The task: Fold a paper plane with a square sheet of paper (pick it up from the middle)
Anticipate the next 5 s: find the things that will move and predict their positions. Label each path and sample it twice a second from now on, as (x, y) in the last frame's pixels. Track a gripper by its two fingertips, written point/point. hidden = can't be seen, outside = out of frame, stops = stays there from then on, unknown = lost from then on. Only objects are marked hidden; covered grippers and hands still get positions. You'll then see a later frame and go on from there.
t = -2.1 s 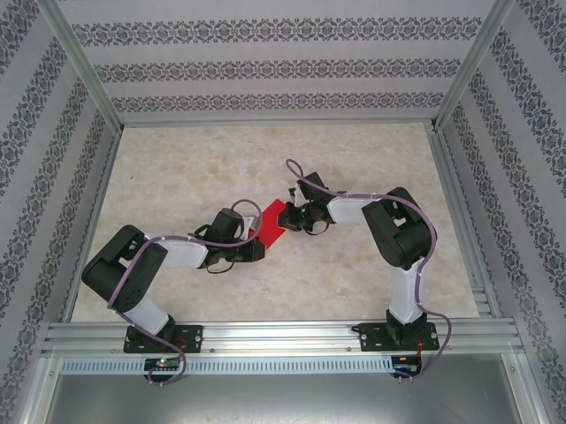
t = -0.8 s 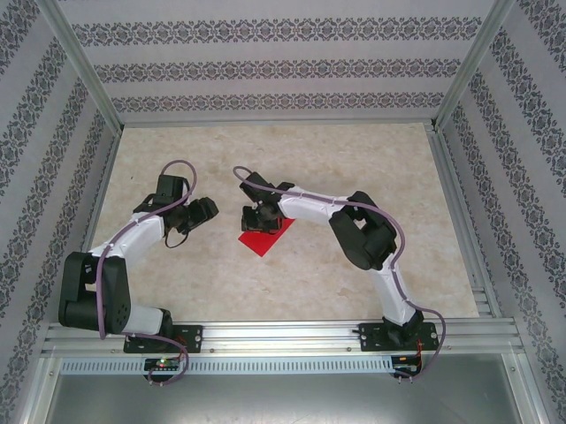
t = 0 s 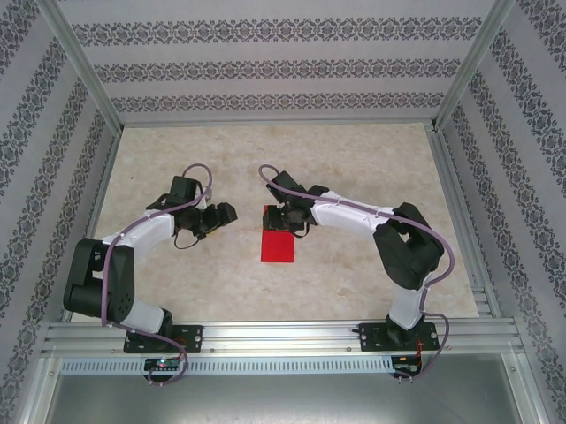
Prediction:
robot's left gripper: (218, 229)/(235, 219) (242, 246)/(259, 238) (250, 256)/(268, 249) (257, 260)/(274, 253) (262, 259)/(277, 253) (264, 259)/(280, 252) (271, 250)/(287, 244) (276, 244)/(292, 238) (272, 251)/(284, 247) (280, 243)/(291, 239) (280, 240)/(285, 238)
robot's right gripper: (268, 227)/(278, 227) (278, 213)/(286, 215) stops

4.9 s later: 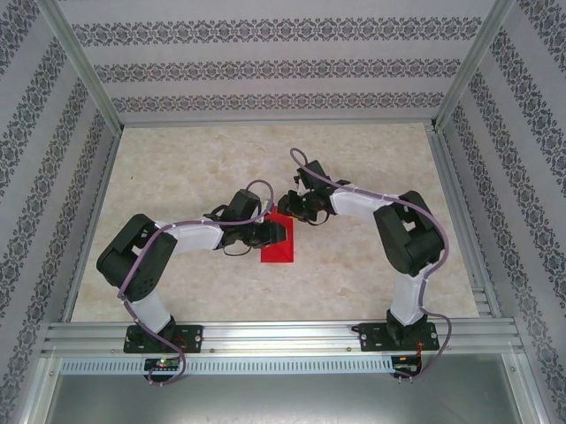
robot's right gripper: (279, 212)/(287, 216) (288, 229)/(295, 231) (286, 234)/(292, 236) stops

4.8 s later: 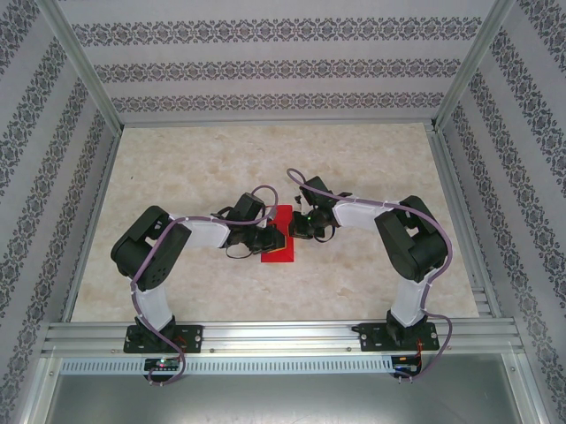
robot's right gripper: (291, 235)/(291, 235) (290, 229)/(294, 230) (290, 231)/(291, 231) (289, 236)/(290, 236) (289, 236)/(290, 236) (286, 235)/(287, 235) (284, 248)/(284, 248) (282, 254)/(282, 254) (287, 258)/(287, 258) (287, 259)/(287, 259) (282, 251)/(282, 251)

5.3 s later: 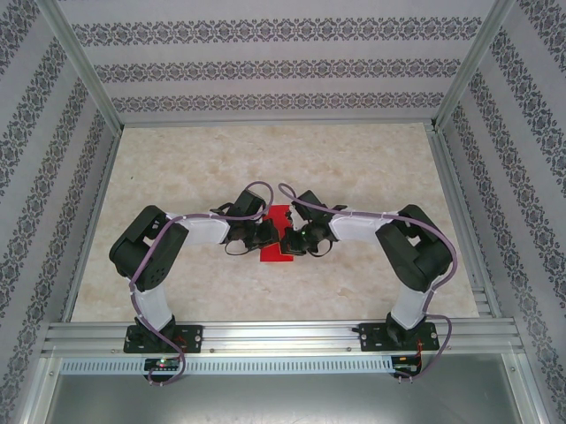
robot's left gripper: (275, 242)/(276, 241) (275, 242)/(276, 242) (276, 242)/(276, 241) (276, 242)/(276, 241) (276, 242)/(276, 241) (276, 242)/(276, 241) (273, 240)/(275, 239) (257, 227)/(260, 226) (268, 230)/(269, 230) (269, 236)/(269, 236) (269, 236)/(269, 236)

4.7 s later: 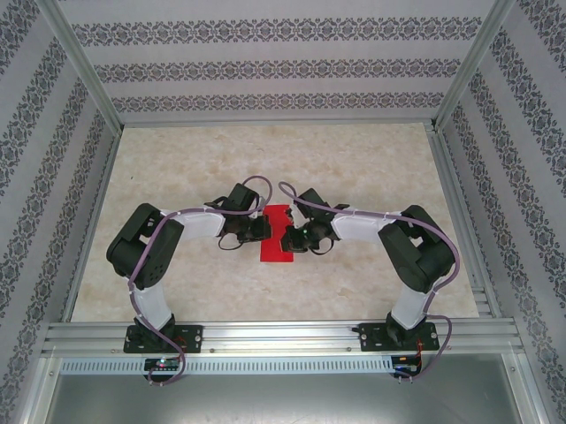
red paper sheet: (277, 233) (277, 233) (277, 233) (277, 233) (276, 233) (275, 233) (276, 233) (277, 233) (277, 233) (275, 225) (268, 216)
robot's left gripper: (269, 236)/(269, 236) (269, 236)/(269, 236) (268, 236)/(268, 236) (265, 226)/(276, 222) (257, 237)/(270, 231) (260, 238)/(272, 232) (267, 243)/(276, 238) (271, 239)/(277, 236) (275, 236)/(277, 235) (270, 221)/(270, 221) (249, 188)/(249, 188)
robot's right gripper: (282, 251)/(282, 251) (277, 248)/(277, 248) (292, 263)/(292, 263) (291, 228)/(299, 231) (287, 231)/(292, 232) (287, 231)/(288, 232) (289, 232)/(289, 232) (289, 232)/(289, 232) (288, 228)/(295, 231) (302, 195)/(326, 203) (328, 193)/(353, 205)

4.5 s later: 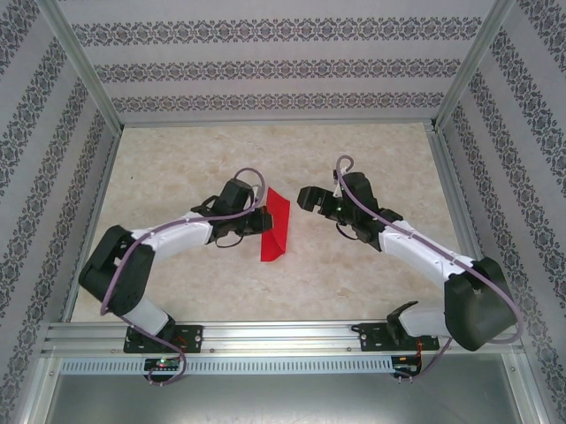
red paper sheet: (275, 226) (268, 217) (262, 207) (259, 201) (269, 206) (275, 212) (273, 219) (273, 219) (274, 220) (276, 223) (285, 231)
robot's left gripper: (271, 225)/(271, 225) (251, 190)/(251, 190) (258, 197)/(258, 198) (268, 214)/(268, 214) (273, 223)/(277, 227) (282, 211)/(305, 222) (235, 209)/(264, 207) (205, 224)/(232, 212) (205, 226)/(231, 214) (205, 226)/(231, 214) (214, 224)/(238, 212)
robot's right gripper: (300, 196)/(324, 204) (326, 192)/(351, 204) (355, 200)/(378, 218) (361, 205)/(383, 225) (357, 208)/(379, 228) (352, 210)/(374, 230) (313, 200)/(337, 214) (253, 208)/(277, 214) (245, 217)/(266, 221) (248, 228)/(266, 229) (266, 247)/(284, 242)

